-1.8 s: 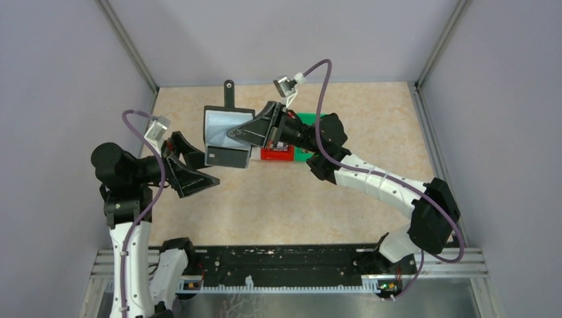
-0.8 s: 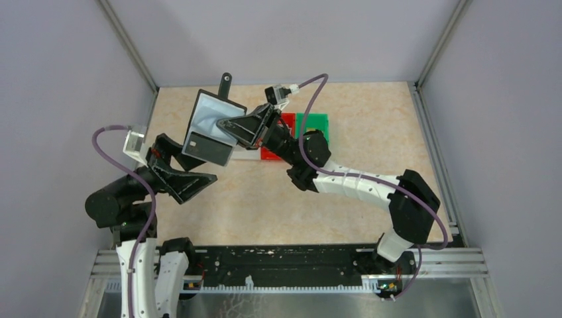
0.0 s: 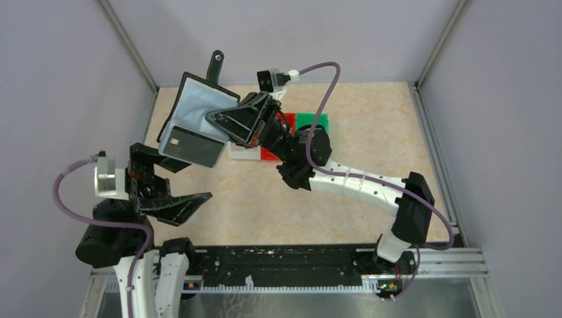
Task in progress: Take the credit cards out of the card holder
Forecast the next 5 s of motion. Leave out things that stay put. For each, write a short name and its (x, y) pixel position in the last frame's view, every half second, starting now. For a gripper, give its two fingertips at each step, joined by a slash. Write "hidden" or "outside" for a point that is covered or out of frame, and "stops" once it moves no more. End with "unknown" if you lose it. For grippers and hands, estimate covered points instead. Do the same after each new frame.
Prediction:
black card holder with blue sleeves: (198, 119) (195, 126) (191, 133) (193, 143) (197, 152) (210, 154) (223, 156) (225, 171) (223, 175) (222, 180) (224, 183)
robot's left gripper: (202, 153)/(210, 190) (194, 147)/(205, 189) (190, 154)/(202, 202) (189, 154)/(201, 200) (193, 157)/(195, 174) (200, 149)/(201, 159) (213, 154)/(215, 162) (217, 167)/(218, 176) (218, 170)/(220, 179) (218, 173)/(220, 183) (218, 167)/(222, 199)
robot's right gripper: (206, 115)/(206, 115) (202, 125)/(202, 125) (200, 128)/(200, 128) (199, 129)/(198, 129) (202, 146)/(202, 146) (242, 132)/(236, 116) (227, 142)/(238, 106) (221, 178)/(222, 141) (224, 181)/(225, 158) (225, 178)/(226, 166) (230, 184)/(230, 184)

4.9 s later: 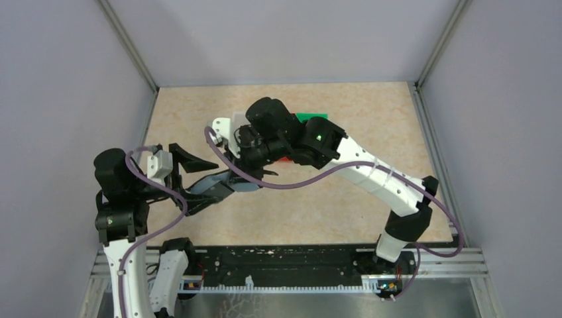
black card holder with blue sleeves: (224, 184) (223, 177) (221, 170) (227, 172) (233, 176) (234, 176) (231, 174) (225, 173) (217, 171) (216, 171) (217, 181)
robot's left gripper: (218, 166)/(222, 197) (219, 173)/(220, 204) (216, 170)/(219, 203) (216, 162)/(224, 188) (215, 159)/(223, 183) (217, 165)/(222, 193) (214, 167)/(217, 197) (210, 160)/(218, 189) (201, 150)/(216, 182) (195, 145)/(213, 175) (205, 160)/(218, 196)
robot's right gripper: (228, 182)/(228, 182) (228, 175)/(228, 175) (220, 162)/(220, 162) (227, 148)/(227, 148) (229, 169)/(229, 169) (233, 180)/(233, 180) (232, 181)/(232, 181) (234, 170)/(234, 170) (227, 178)/(227, 178) stops

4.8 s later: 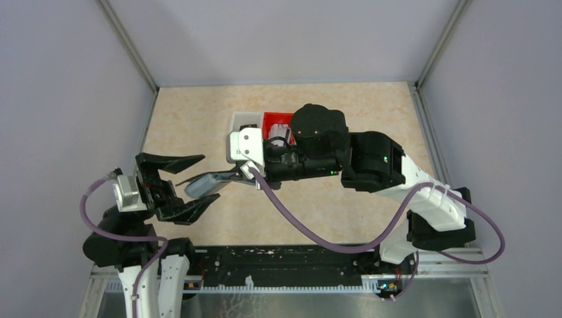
black card holder with blue sleeves: (217, 182) (218, 179) (224, 171) (226, 153) (230, 151) (235, 156) stops
robot's left gripper: (203, 156)/(218, 192) (209, 175)/(214, 188) (212, 171)/(215, 182) (216, 152)/(219, 154) (219, 159)/(221, 160) (222, 162)/(222, 164) stops
robot's right gripper: (229, 176)/(229, 176) (229, 174)/(229, 174) (229, 169)/(233, 150) (245, 127)/(263, 107) (232, 160)/(241, 153) (233, 161)/(237, 158) (233, 159)/(234, 159) (232, 155)/(232, 155) (234, 155)/(234, 155) (237, 156)/(237, 156) (239, 157)/(239, 157)

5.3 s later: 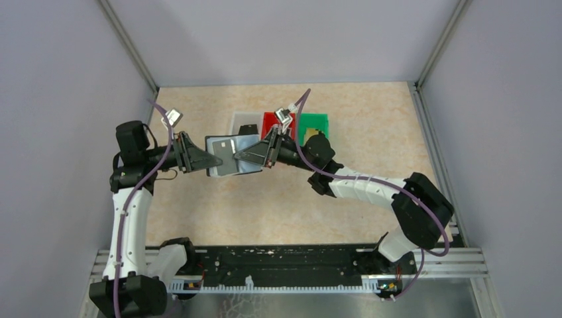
black card holder with blue sleeves: (234, 156) (234, 156) (235, 156) (235, 154) (234, 154) (233, 153) (232, 151) (228, 156) (230, 156) (223, 183) (214, 213)
robot's left gripper: (222, 162)/(222, 162) (222, 160)/(222, 160) (223, 161)/(222, 161) (223, 160)/(222, 160) (223, 162)/(222, 162) (221, 160)/(221, 160) (221, 159)/(221, 159) (222, 163)/(220, 164) (222, 162)/(221, 163) (221, 157)/(222, 158) (203, 152)/(215, 167)
robot's right gripper: (235, 155)/(235, 156) (234, 154)/(234, 154) (237, 155)/(237, 155) (242, 158)/(242, 158) (236, 151)/(237, 152) (231, 147)/(233, 148) (231, 147)/(233, 147) (232, 150)/(232, 150) (232, 152)/(232, 153) (225, 167)/(226, 167) (233, 183)/(248, 172)

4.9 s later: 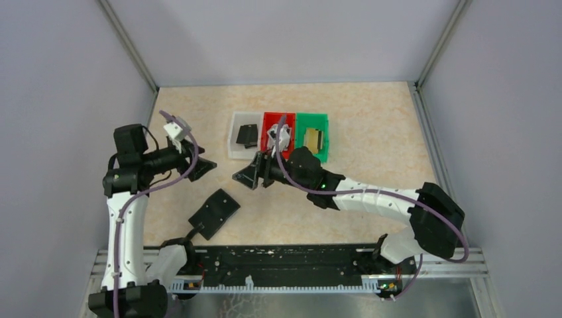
black card holder with blue sleeves: (214, 213) (214, 213) (213, 213) (211, 210) (211, 208) (214, 207) (234, 173) (247, 152) (233, 163) (227, 166) (225, 170)
robot's left gripper: (205, 150)/(216, 164) (193, 163)/(204, 168) (191, 164)/(202, 169) (198, 182)/(206, 187) (208, 184)/(213, 190) (208, 184)/(214, 192) (194, 118)/(209, 139) (208, 129)/(216, 157) (215, 148)/(219, 175) (216, 154)/(221, 182) (215, 148)/(220, 174)
robot's right gripper: (233, 176)/(245, 171) (238, 225)/(239, 197) (221, 227)/(216, 205) (216, 224)/(211, 208) (214, 218)/(211, 205) (216, 211)/(215, 209) (230, 169)/(233, 165) (254, 157)/(255, 155) (240, 163)/(240, 162) (234, 166)/(234, 166) (233, 171)/(234, 171)

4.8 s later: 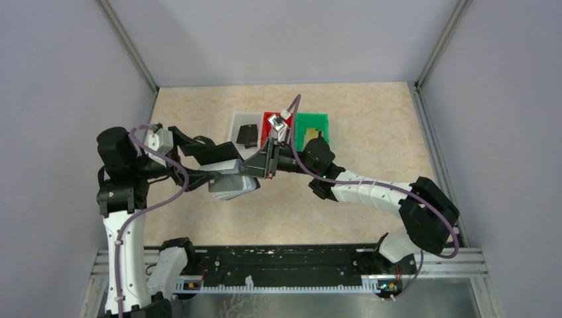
black card holder with blue sleeves: (225, 170) (226, 171) (226, 172) (228, 171) (229, 172) (229, 171) (227, 156) (231, 133) (223, 125) (211, 136) (199, 146)
robot's left gripper: (216, 150)/(220, 174) (215, 153)/(221, 182) (213, 151)/(219, 172) (217, 162)/(217, 162) (218, 166)/(218, 166) (218, 166)/(218, 167) (219, 158)/(222, 179) (217, 153)/(217, 171) (214, 152)/(215, 174) (207, 154)/(213, 190) (195, 166)/(206, 215)
robot's right gripper: (233, 170)/(234, 170) (233, 170)/(234, 170) (233, 172)/(233, 171) (232, 173)/(232, 171) (226, 167)/(228, 153) (225, 170)/(225, 170) (229, 148)/(229, 148) (238, 129)/(238, 129) (229, 119)/(229, 119) (218, 122)/(218, 122) (204, 143)/(204, 143)

